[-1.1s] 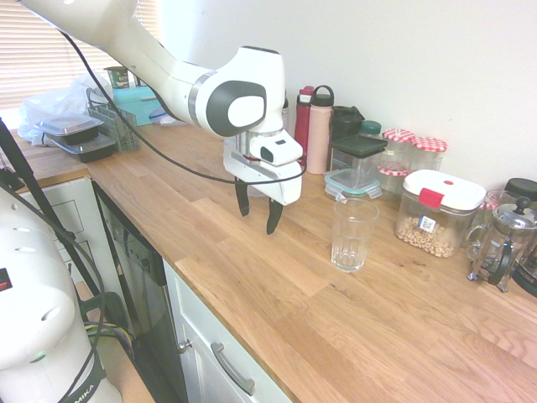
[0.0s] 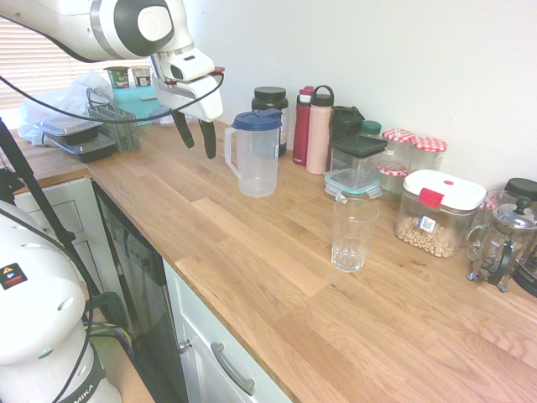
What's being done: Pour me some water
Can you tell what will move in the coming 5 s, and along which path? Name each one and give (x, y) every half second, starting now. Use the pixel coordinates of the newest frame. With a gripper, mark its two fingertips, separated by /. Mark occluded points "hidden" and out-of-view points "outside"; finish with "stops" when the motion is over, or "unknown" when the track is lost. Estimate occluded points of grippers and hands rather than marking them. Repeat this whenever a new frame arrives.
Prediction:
clear plastic pitcher with blue lid: (254, 152) (254, 152) (254, 152) (254, 152) (254, 152) (252, 148) (241, 144) (239, 166) (264, 193) (315, 211) (366, 229)
gripper: (213, 156)/(193, 147) (229, 144)/(211, 137) (246, 152)/(230, 143) (244, 149)/(231, 142) (240, 149)/(234, 146) (236, 147)/(234, 146) (217, 135)/(215, 134) (224, 158)/(220, 157) (247, 202)/(242, 201) (341, 260)/(333, 259) (392, 216)/(385, 217)

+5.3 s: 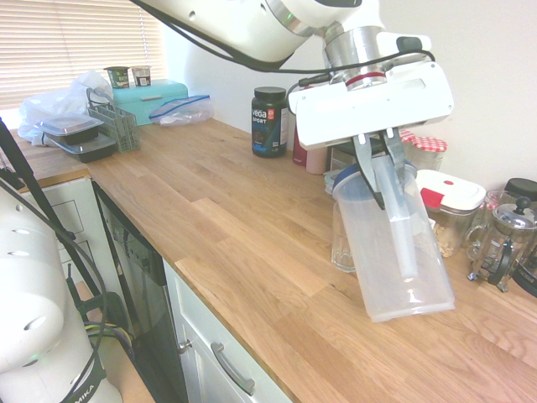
clear plastic pitcher with blue lid: (393, 238) (380, 243) (367, 249) (328, 238) (257, 188) (235, 152) (245, 157) (248, 157) (248, 158) stops
gripper: (393, 197)/(387, 198) (395, 188)/(389, 189) (391, 192)/(385, 193) (342, 221)/(335, 221) (240, 170)/(234, 168) (215, 144)/(212, 143) (231, 157)/(229, 156) (228, 155)/(226, 154) (228, 151)/(227, 149) (225, 155)/(223, 154) (223, 153)/(220, 151)

